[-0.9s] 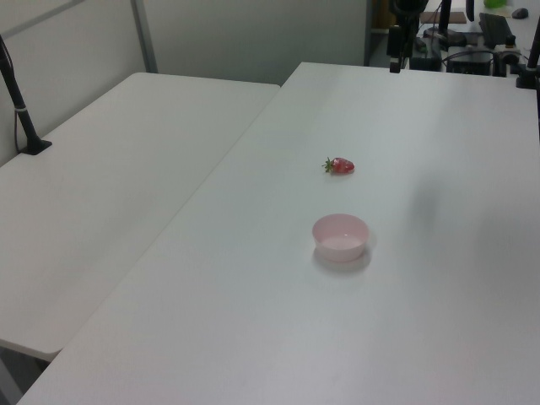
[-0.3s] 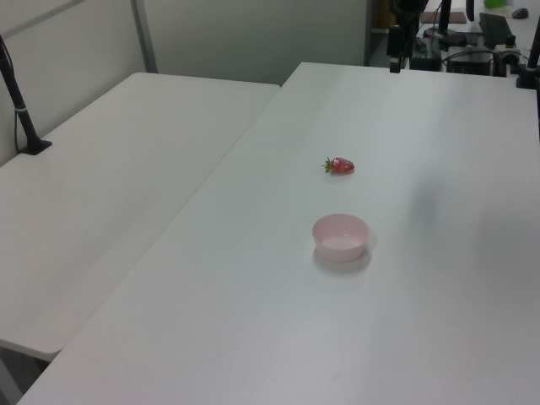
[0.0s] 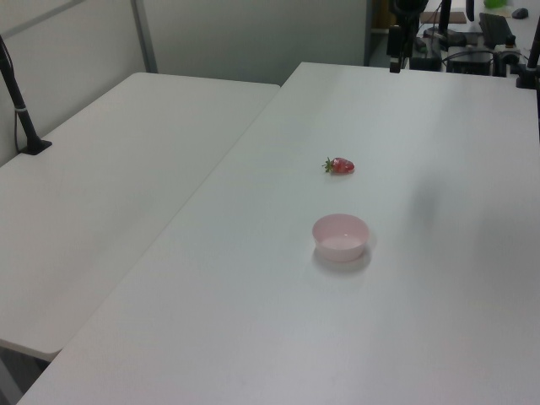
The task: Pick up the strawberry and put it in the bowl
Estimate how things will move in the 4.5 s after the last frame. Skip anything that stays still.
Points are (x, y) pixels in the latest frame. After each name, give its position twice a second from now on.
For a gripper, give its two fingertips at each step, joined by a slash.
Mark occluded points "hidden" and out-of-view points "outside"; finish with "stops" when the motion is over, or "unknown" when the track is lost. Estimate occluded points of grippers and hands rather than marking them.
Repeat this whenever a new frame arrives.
red strawberry: (340, 166) (340, 166) (340, 166) (340, 166) (340, 166) (339, 167) (329, 148) (330, 174) (341, 221) (344, 242)
gripper: (406, 57)/(395, 72) (390, 61)/(378, 76) (360, 101)/(347, 118) (351, 141)/(346, 161) (340, 161)/(336, 180) (337, 167)/(336, 177) (324, 143)/(321, 152) (325, 169)/(323, 178) (338, 216)/(336, 231) (344, 192)/(337, 218)

